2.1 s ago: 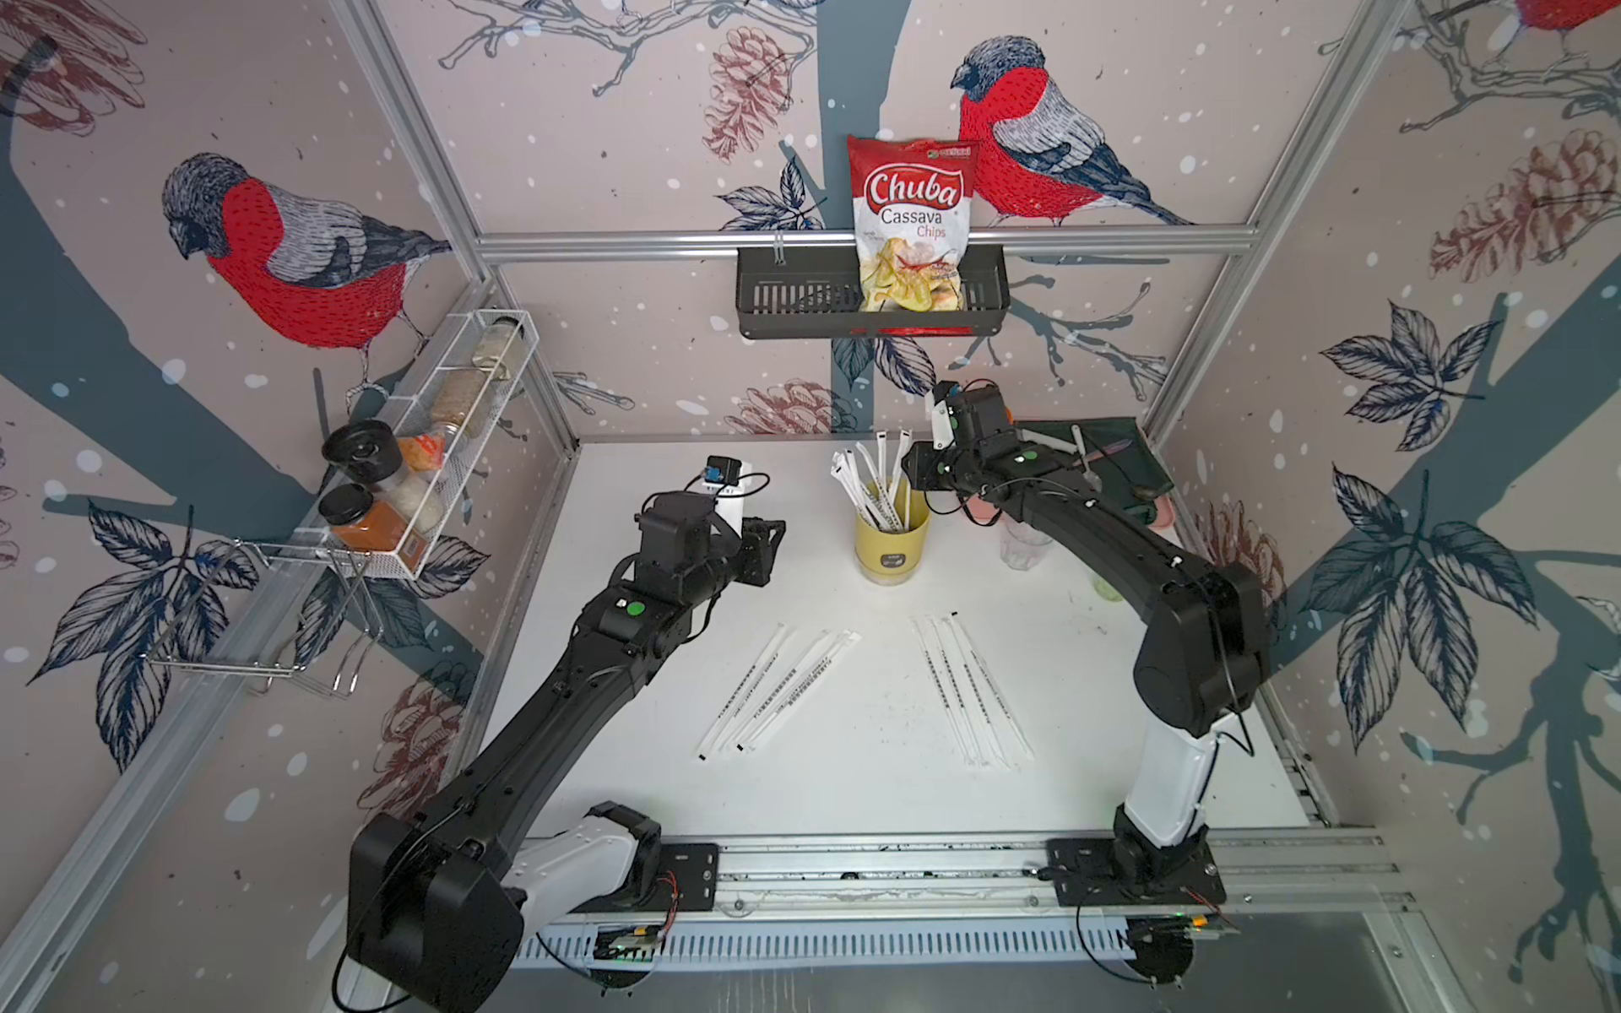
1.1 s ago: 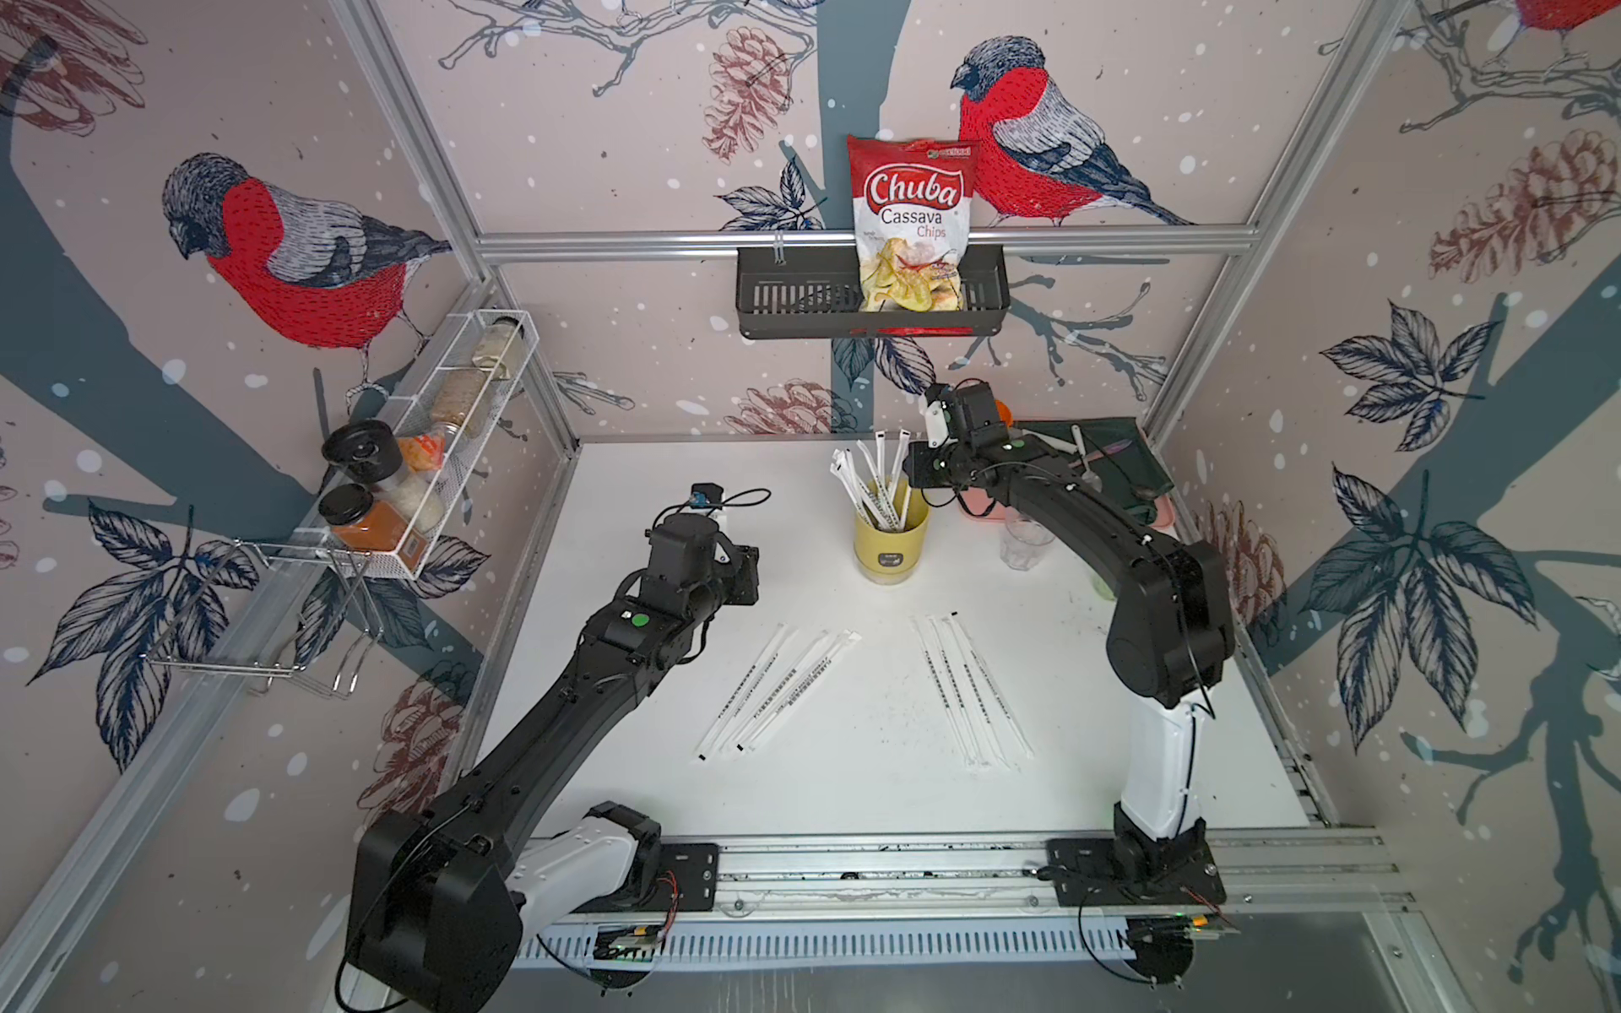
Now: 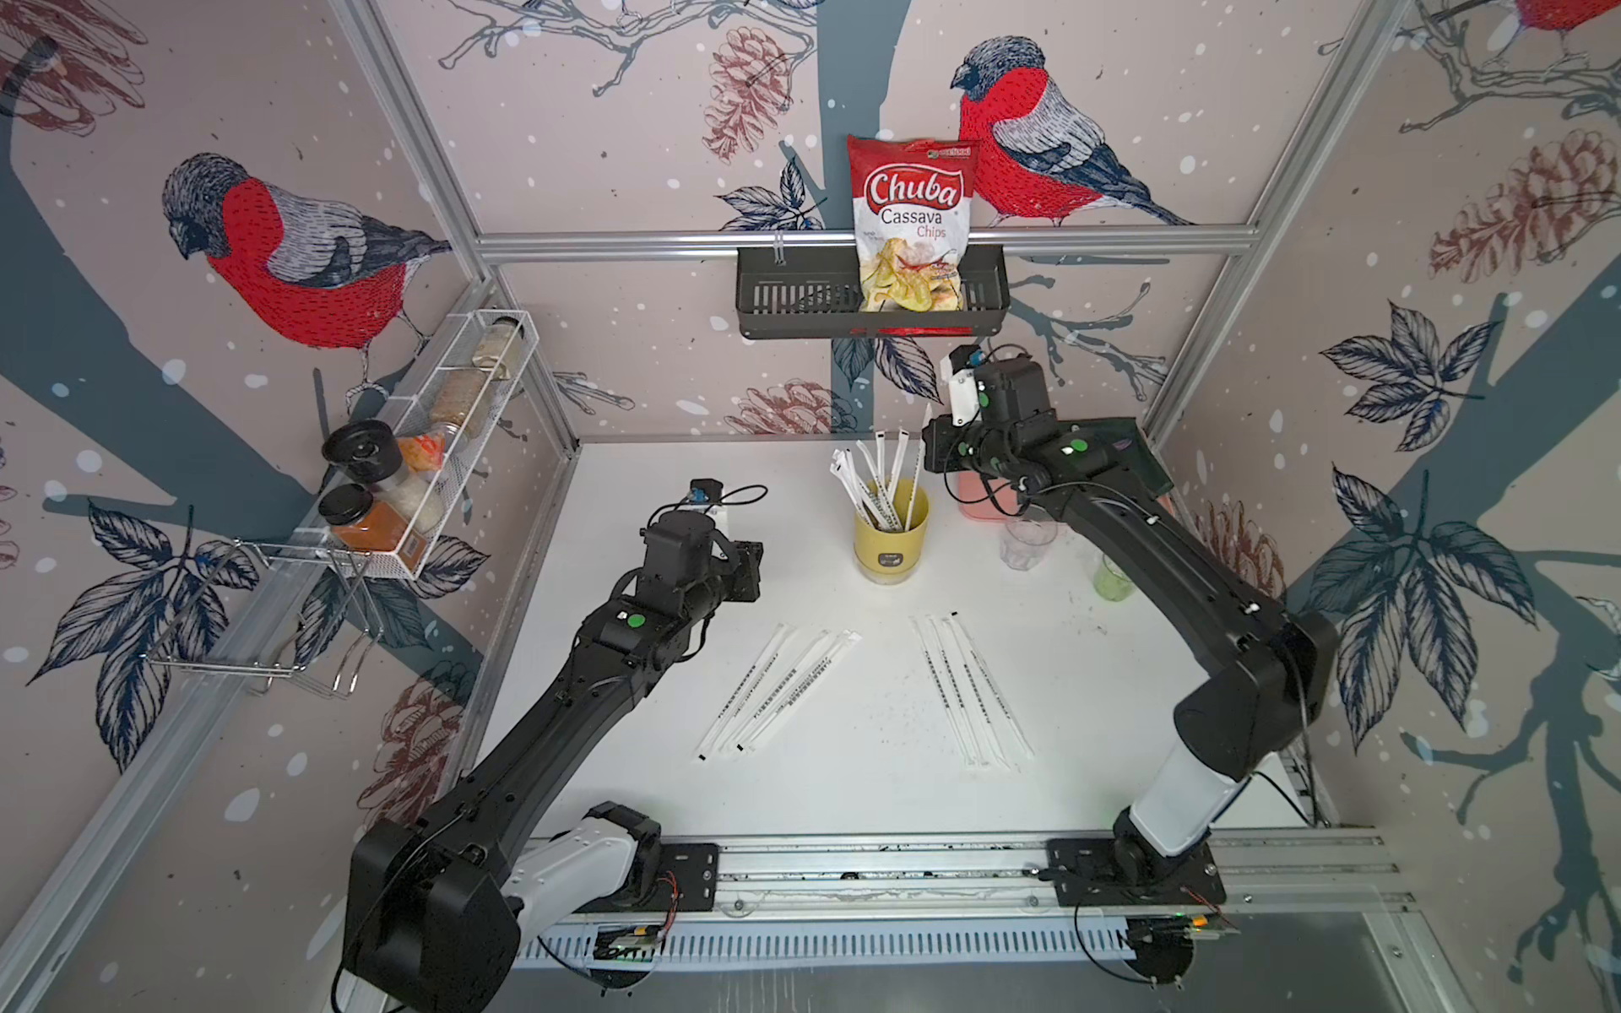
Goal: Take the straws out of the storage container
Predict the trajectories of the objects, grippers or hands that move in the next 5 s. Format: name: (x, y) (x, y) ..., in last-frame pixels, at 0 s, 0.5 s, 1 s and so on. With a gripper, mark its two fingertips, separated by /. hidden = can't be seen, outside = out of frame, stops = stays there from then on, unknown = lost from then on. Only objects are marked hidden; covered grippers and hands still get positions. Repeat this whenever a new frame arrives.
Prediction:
white paper-wrapped straw: (914, 481) (998, 451) (1041, 653) (1033, 702) (1013, 684) stops
robot's left gripper: (740, 547)/(760, 547) (735, 545)/(755, 545) (741, 544)/(761, 544) (752, 552)/(771, 553) (756, 553)/(775, 553) (779, 546)/(796, 547) (842, 483)/(857, 484) (845, 490)/(858, 490) (846, 490)/(859, 489) (852, 485)/(855, 485) (849, 474)/(852, 474)
robot's right gripper: (924, 433)/(925, 433) (1016, 416)/(1017, 416) (1040, 578)/(1041, 578) (1017, 628)/(1018, 628) (992, 621)/(1000, 620) (1002, 579)/(1016, 578) (1018, 562)/(1032, 562) stops

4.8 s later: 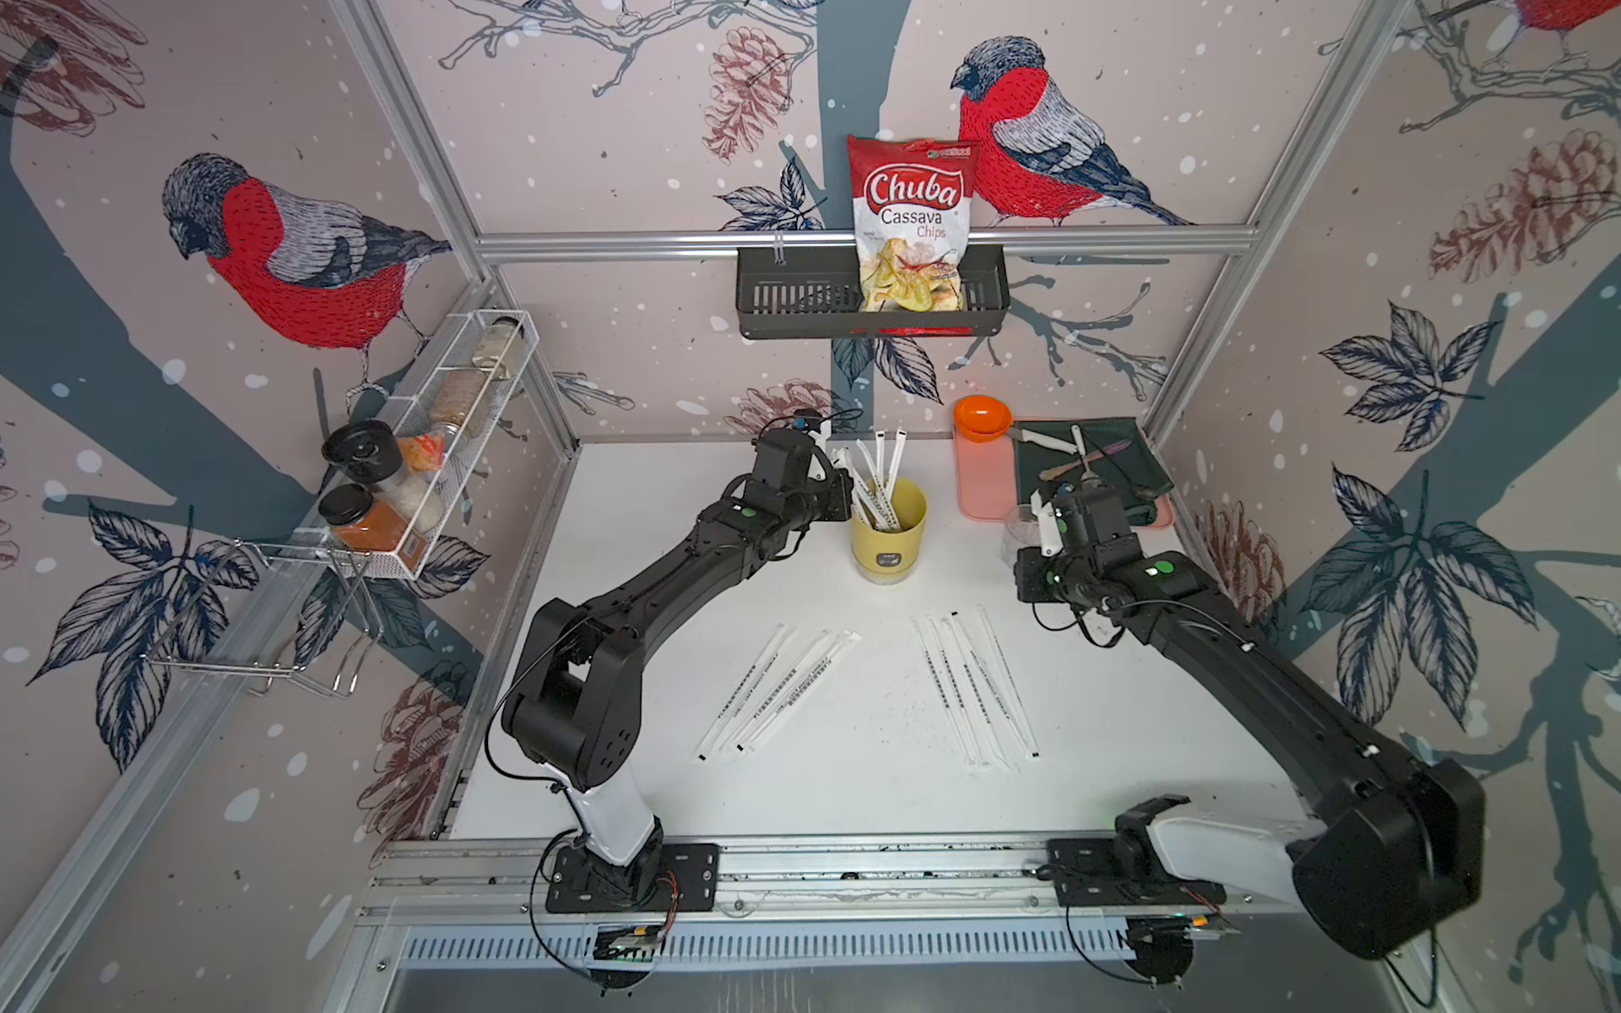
white paper-wrapped straw: (861, 499) (850, 495) (805, 483) (743, 561) (707, 651) (705, 680) (715, 681) stops
robot's left gripper: (849, 482)/(853, 482) (840, 460)/(842, 461) (794, 427)/(796, 427) (736, 514)/(739, 515) (727, 599)/(730, 599) (736, 626)/(742, 629) (740, 624)/(752, 628) (755, 552)/(770, 555) (780, 501)/(798, 507) (755, 496)/(777, 502) (751, 494)/(772, 500)
robot's right gripper: (1015, 570)/(1029, 570) (1009, 569)/(1022, 569) (1007, 567)/(1021, 567) (1003, 572)/(1016, 571) (997, 576)/(1011, 575) (994, 580)/(1008, 579) (994, 578)/(1008, 577) (974, 542)/(993, 541) (878, 494)/(894, 491) (839, 496)/(854, 494) (838, 503)/(845, 501)

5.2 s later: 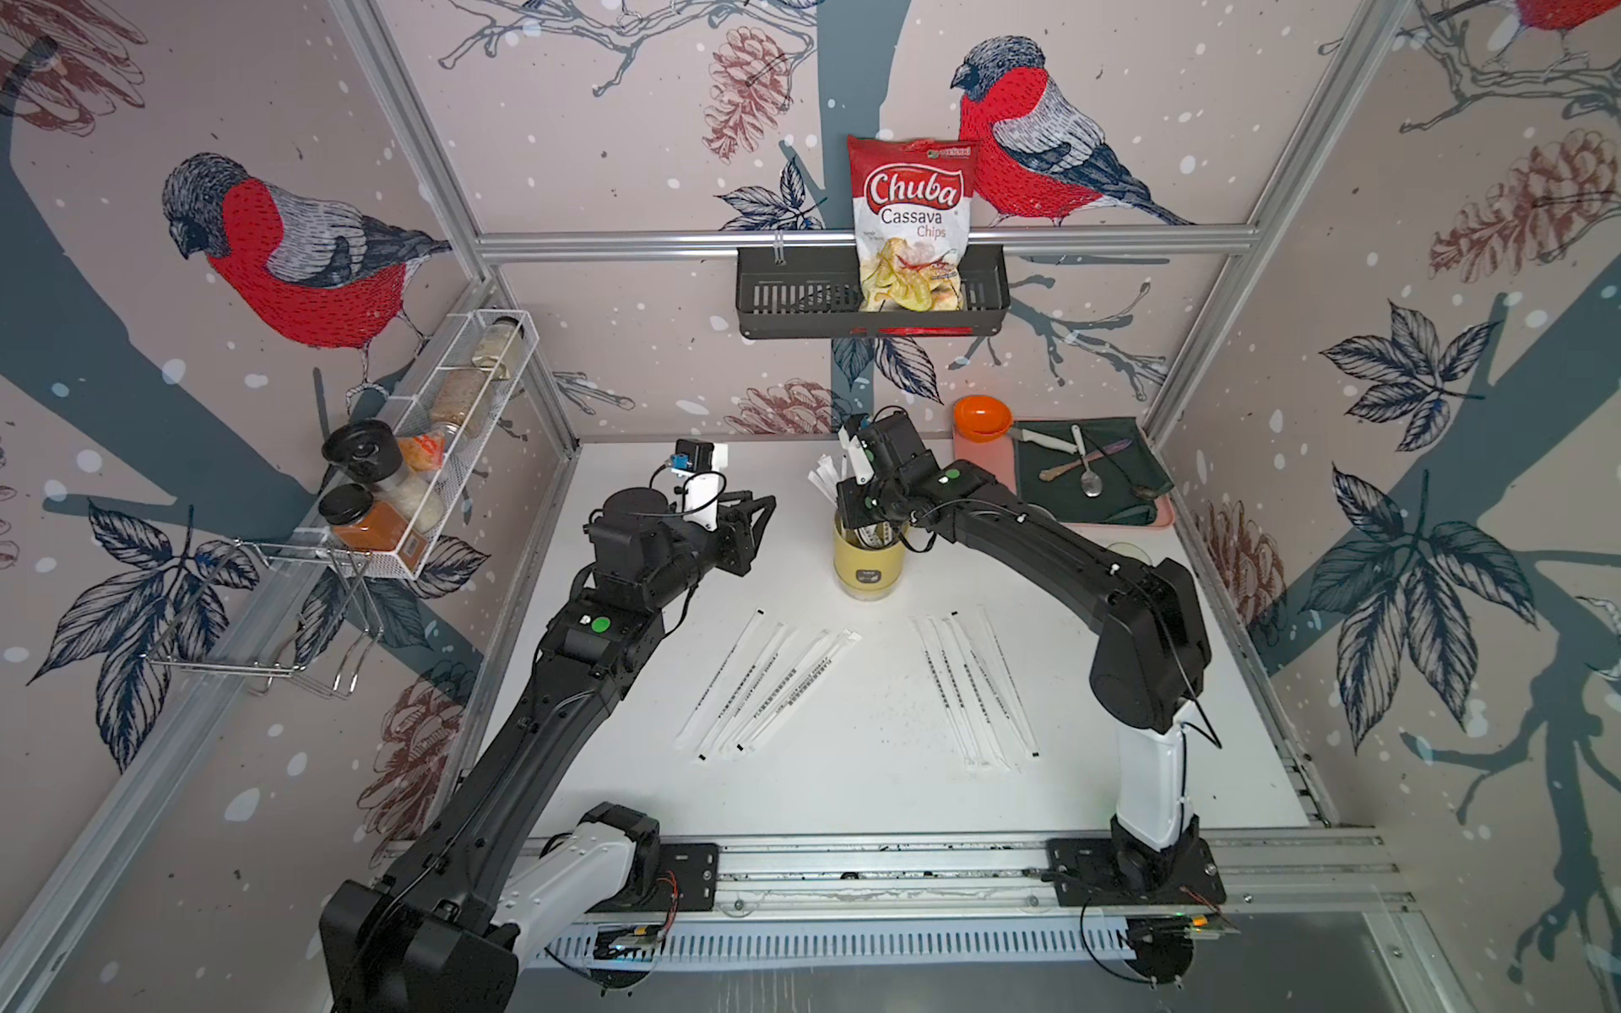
white paper-wrapped straw: (864, 504) (859, 512) (861, 499) (1011, 529) (1059, 629) (1047, 680) (1038, 689) (1033, 676) stops
robot's left gripper: (752, 495)/(773, 501) (752, 495)/(773, 500) (750, 495)/(771, 501) (753, 498)/(774, 503) (757, 503)/(777, 507) (759, 505)/(779, 509) (759, 507)/(779, 510) (763, 510)/(782, 512) (804, 490)/(820, 490) stops
robot's right gripper: (838, 501)/(843, 500) (846, 493)/(848, 492) (865, 455)/(867, 454) (1008, 446)/(1010, 446) (1055, 600)/(1057, 599) (1027, 641)/(1029, 641) (1012, 641)/(1024, 639) (1012, 575)/(1026, 575) (1014, 537)/(1028, 538) stops

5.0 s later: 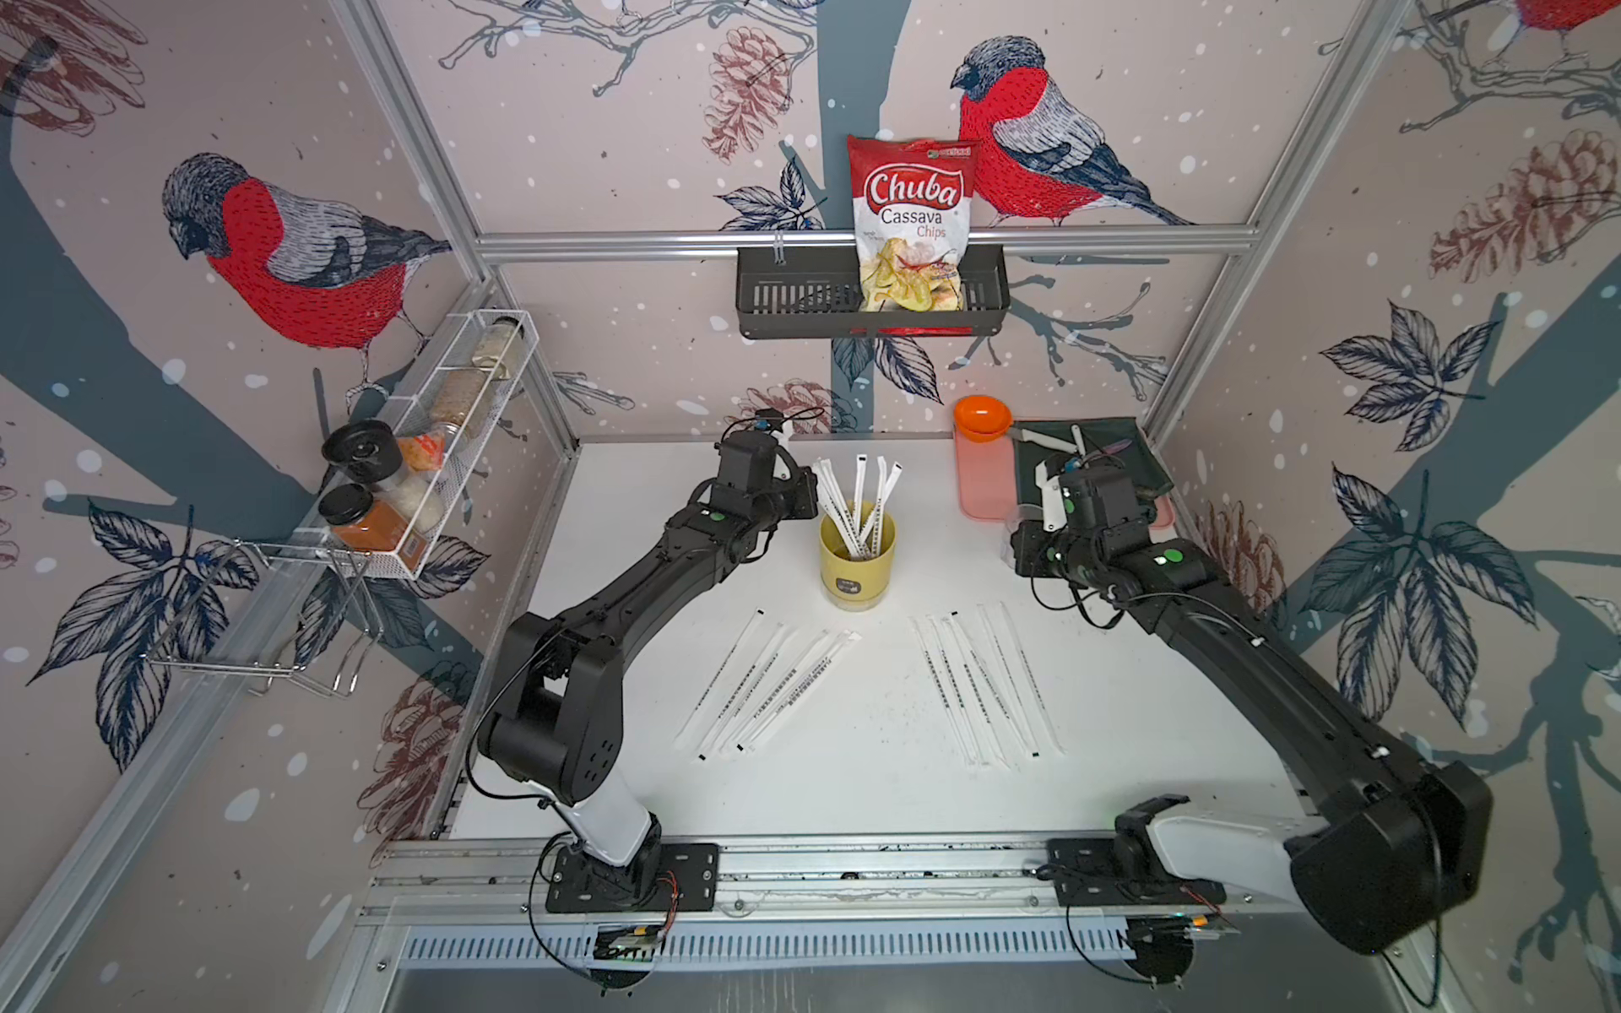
white paper-wrapped straw: (841, 517) (841, 517) (832, 512) (827, 492) (815, 472) (807, 555) (799, 662) (799, 696) (789, 705) (797, 715) (805, 722)
white paper-wrapped straw: (871, 517) (871, 517) (879, 528) (879, 532) (879, 532) (879, 532) (879, 532) (879, 535) (881, 554) stops
robot's left gripper: (809, 479)/(815, 478) (808, 474)/(814, 473) (803, 454)/(805, 454) (783, 430)/(786, 431) (762, 407)/(764, 408) (806, 494)/(808, 495) (810, 592)/(812, 593) (822, 616)/(823, 617) (807, 623)/(811, 626) (807, 607)/(819, 615) (807, 571)/(822, 580)
robot's right gripper: (1013, 539)/(1026, 540) (1010, 542)/(1023, 543) (1000, 546)/(1013, 546) (997, 552)/(1010, 552) (996, 554)/(1009, 554) (989, 562)/(1002, 561) (987, 572)/(1000, 571) (980, 576)/(993, 576) (969, 580)/(981, 579) (958, 574)/(971, 573) (944, 574)/(958, 572)

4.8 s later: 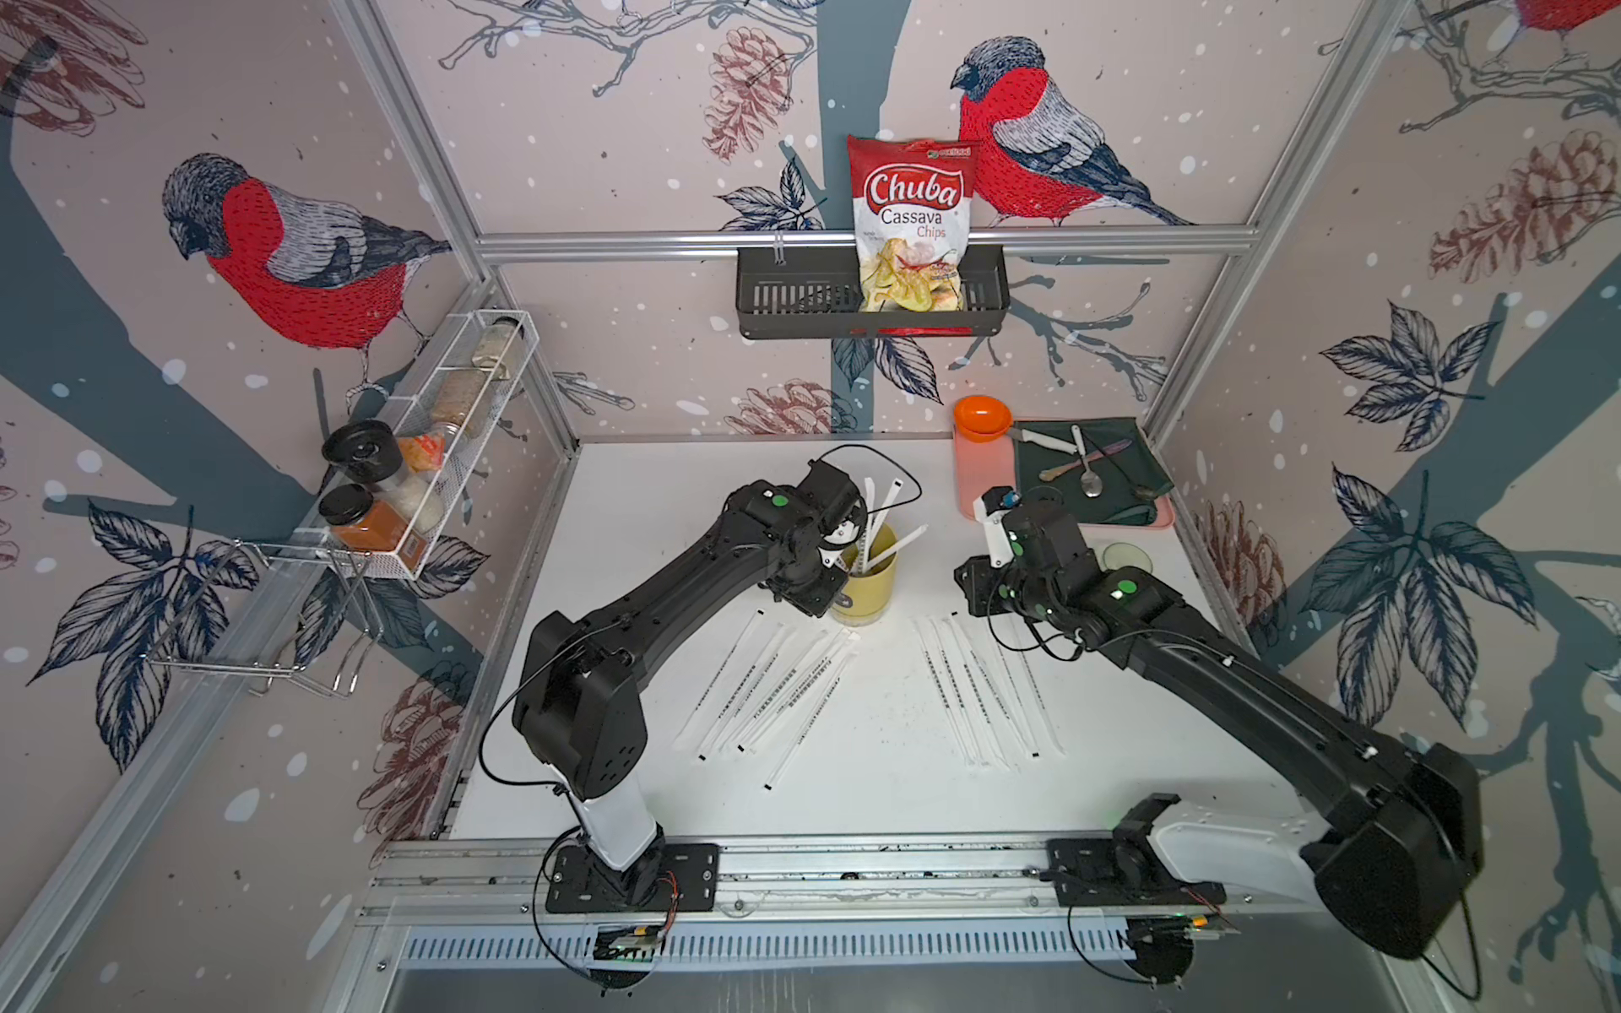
white paper-wrapped straw: (881, 557) (881, 557) (881, 555) (878, 541) (887, 529) (951, 492) (1018, 543) (1021, 656) (1013, 703) stops
robot's left gripper: (806, 594)/(819, 603) (790, 553)/(811, 563) (762, 510)/(789, 518) (753, 507)/(780, 514) (751, 506)/(778, 513) (746, 506)/(774, 513) (739, 503)/(768, 510) (747, 506)/(775, 513) (747, 511)/(775, 518) (747, 511)/(775, 518) (785, 541)/(806, 543)
robot's right gripper: (956, 574)/(968, 573) (930, 573)/(947, 571) (899, 540)/(916, 540) (905, 516)/(906, 516) (913, 480)/(915, 480) (969, 456)/(970, 456) (1053, 480)/(1055, 480) (1013, 621)/(1014, 621) (986, 644)/(990, 642) (982, 623)/(999, 619) (983, 557)/(997, 557)

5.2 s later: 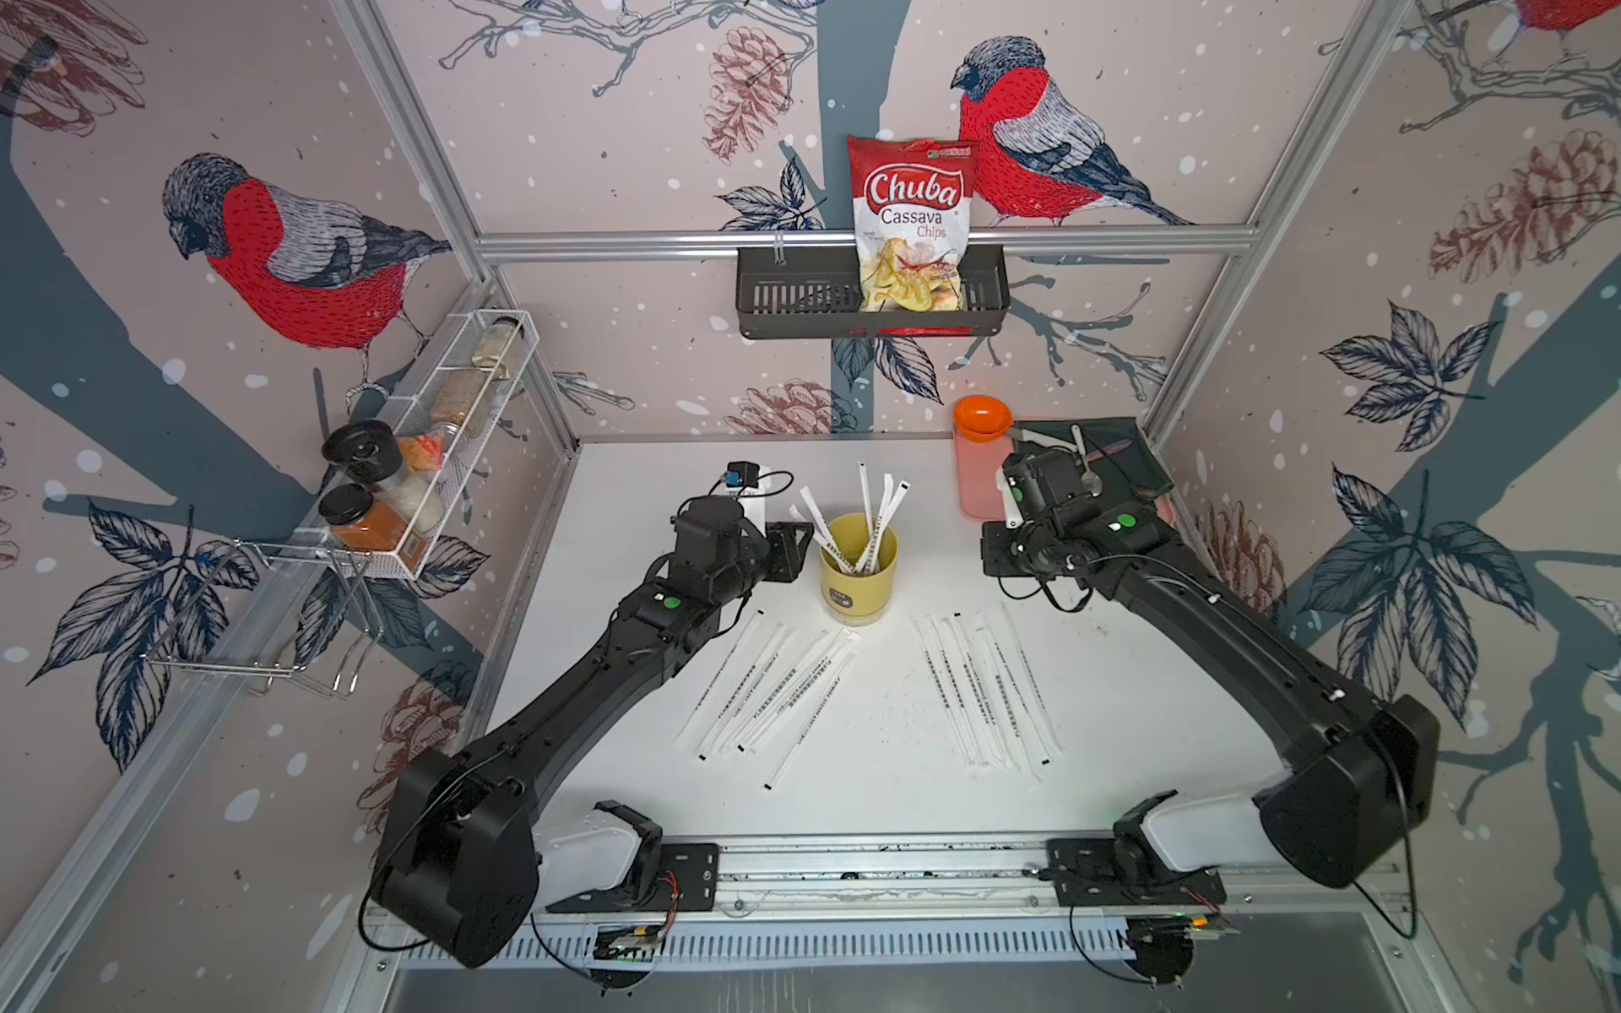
white paper-wrapped straw: (828, 550) (828, 550) (831, 544) (828, 531) (790, 528) (738, 565) (750, 671) (741, 690) stops
robot's left gripper: (790, 527)/(812, 527) (789, 519)/(811, 517) (803, 504)/(810, 504) (812, 485)/(813, 486) (768, 444)/(770, 444) (687, 503)/(689, 503) (764, 583)/(765, 584) (757, 607)/(758, 608) (757, 585)/(778, 599) (718, 531)/(753, 538) (720, 513)/(755, 519)
robot's right gripper: (985, 550)/(998, 550) (999, 546)/(1013, 546) (1000, 546)/(1013, 546) (999, 548)/(1012, 548) (996, 557)/(1009, 557) (976, 573)/(988, 572) (981, 580)/(993, 578) (982, 587)/(995, 585) (982, 586)/(995, 585) (927, 543)/(940, 543) (894, 521)/(908, 521)

